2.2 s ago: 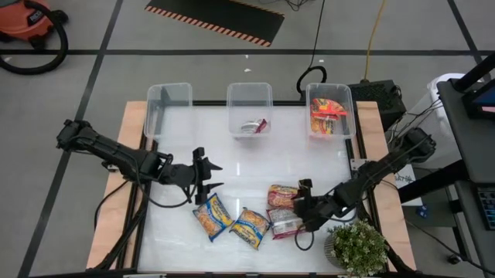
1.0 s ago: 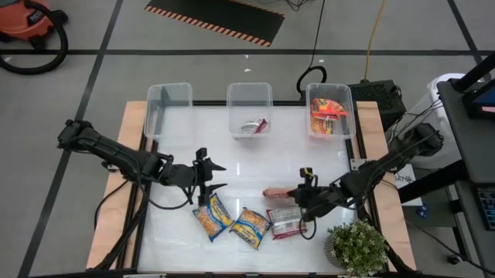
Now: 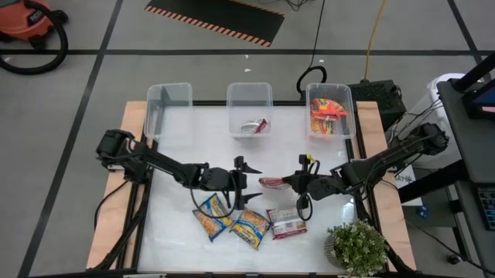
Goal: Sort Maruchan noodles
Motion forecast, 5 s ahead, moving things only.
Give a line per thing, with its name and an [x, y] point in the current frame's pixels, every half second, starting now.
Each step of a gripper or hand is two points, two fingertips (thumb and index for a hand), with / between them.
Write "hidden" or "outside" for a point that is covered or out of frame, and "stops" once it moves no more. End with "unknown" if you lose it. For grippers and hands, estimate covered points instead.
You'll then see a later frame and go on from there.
dark red ramen packet: [275, 183] [273, 184] [273, 184] [267, 184] [255, 183] [251, 185] stops
robot's left gripper: [262, 173]/[262, 193] [268, 175]/[267, 194] [270, 176]/[270, 189] [270, 179]/[270, 184] [260, 168]/[261, 174] [244, 176]/[244, 181] [232, 182]/[231, 190] [236, 174]/[236, 181] [237, 173]/[237, 179] stops
robot's right gripper: [282, 178]/[282, 178] [281, 180]/[281, 180] [281, 180]/[281, 180] [280, 178]/[280, 177] [279, 179]/[281, 169] [273, 190]/[275, 176] [267, 195]/[265, 184] [269, 192]/[263, 183] [270, 189]/[263, 182] [265, 190]/[258, 184] [260, 186]/[254, 181]

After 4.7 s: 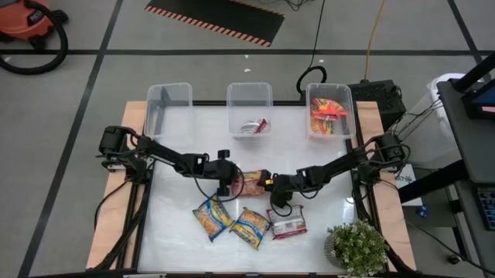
dark red ramen packet: [249, 183] [247, 183] [246, 182] [249, 176] [252, 171] [253, 149] [248, 117] [246, 106] [249, 111] stops
robot's left gripper: [237, 171]/[237, 177] [237, 171]/[237, 177] [239, 171]/[239, 177] [239, 165]/[240, 171] [222, 162]/[224, 169] [220, 175]/[222, 182] [222, 177]/[224, 184] [222, 176]/[224, 184] [222, 174]/[224, 181] [222, 175]/[224, 182] [221, 180]/[223, 187]
robot's right gripper: [264, 188]/[257, 183] [255, 187]/[249, 181] [250, 184]/[246, 178] [249, 185]/[247, 180] [254, 180]/[252, 175] [259, 158]/[261, 152] [254, 114]/[256, 108] [250, 111]/[250, 105] [254, 114]/[254, 106] [256, 116]/[255, 106] [261, 139]/[262, 126]

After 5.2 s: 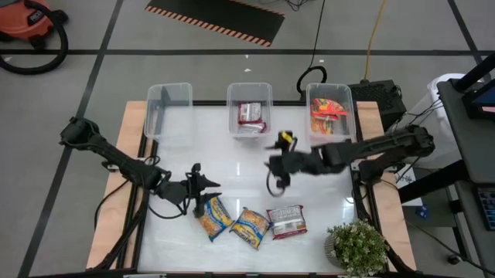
blue and yellow ramen packet: [213, 217] [213, 217] [213, 217] [213, 217] [213, 215] [214, 212] [208, 192] [201, 156] [189, 133] [176, 114] [174, 116]
robot's left gripper: [221, 186]/[222, 194] [212, 211]/[210, 220] [202, 212]/[199, 227] [197, 205]/[196, 219] [198, 206]/[198, 216] [200, 205]/[200, 206] [204, 180]/[204, 180] [196, 142]/[196, 143] [179, 111]/[179, 111] [163, 100]/[163, 100] [163, 106]/[163, 106]
robot's right gripper: [264, 162]/[265, 148] [269, 198]/[268, 184] [266, 210]/[266, 194] [266, 210]/[265, 195] [265, 208]/[264, 193] [262, 195]/[261, 181] [259, 178]/[258, 165] [262, 164]/[263, 152] [262, 167]/[263, 155] stops

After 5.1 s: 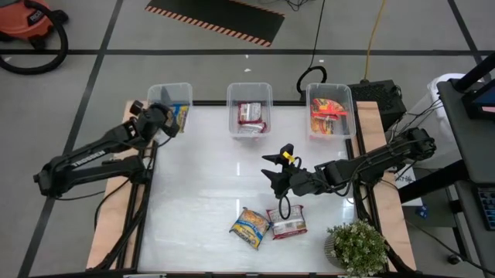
dark red ramen packet: [286, 222] [286, 222] [286, 222] [286, 222] [286, 222] [286, 222] [286, 221] [280, 214] [273, 193] [267, 163] [263, 134]
robot's left gripper: [164, 108]/[164, 108] [161, 109]/[164, 111] [161, 108]/[167, 111] [188, 123]/[192, 128] [201, 135]/[204, 140] [202, 135]/[205, 141] [203, 134]/[206, 140] [205, 132]/[208, 138] [205, 132]/[208, 138] [204, 126]/[207, 132] [205, 126]/[208, 131]
robot's right gripper: [262, 169]/[263, 156] [262, 169]/[263, 156] [266, 190]/[266, 176] [282, 213]/[283, 199] [296, 234]/[297, 221] [305, 232]/[307, 219] [302, 234]/[303, 222] [297, 220]/[297, 217] [287, 195]/[287, 194] [276, 153]/[276, 153] [271, 116]/[271, 116]

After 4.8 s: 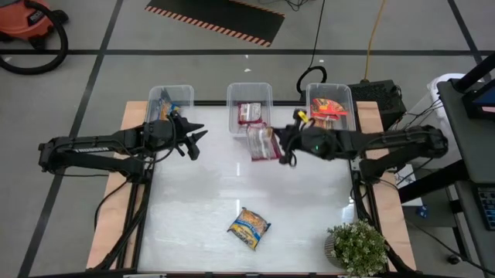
dark red ramen packet: [264, 143] [261, 121] [254, 100] [253, 91] [249, 94] [248, 103] [247, 112] [246, 120] stops
human hand: outside outside [300, 276]/[287, 268] [295, 265]/[282, 249] [288, 264]/[275, 249] outside outside outside outside outside outside
robot's left gripper: [204, 126]/[207, 131] [212, 125]/[215, 131] [217, 122]/[220, 128] [215, 119]/[219, 125] [215, 121]/[218, 127] [217, 124]/[220, 130] [217, 124]/[220, 130] [218, 126]/[221, 132] [220, 124]/[222, 130] stops
robot's right gripper: [271, 130]/[271, 130] [267, 104]/[267, 104] [261, 86]/[261, 86] [259, 80]/[259, 80] [254, 85]/[254, 85] [250, 97]/[250, 92] [250, 109]/[250, 103] [251, 118]/[252, 111] [243, 125]/[244, 122] [238, 124]/[238, 124] [242, 120]/[242, 120]

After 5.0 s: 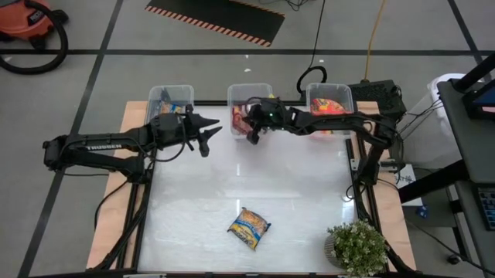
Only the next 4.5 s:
blue and yellow ramen packet: [249, 228] [249, 228] [249, 228] [249, 228] [249, 228] [249, 228] [252, 225] [250, 217] [239, 185] [220, 143]
robot's left gripper: [219, 121]/[222, 127] [219, 139]/[221, 145] [223, 182]/[223, 189] [224, 218]/[224, 225] [228, 222]/[227, 237] [232, 220]/[233, 237] [234, 219]/[235, 225] [236, 216]/[236, 216] [234, 176]/[234, 176] [215, 136]/[215, 136]
robot's right gripper: [242, 120]/[242, 120] [258, 138]/[258, 138] [278, 153]/[278, 153] [280, 167]/[280, 167] [283, 176]/[283, 176] [283, 177]/[283, 177] [283, 177]/[283, 177] [282, 173]/[282, 173] [283, 170]/[283, 170] [283, 166]/[283, 166]

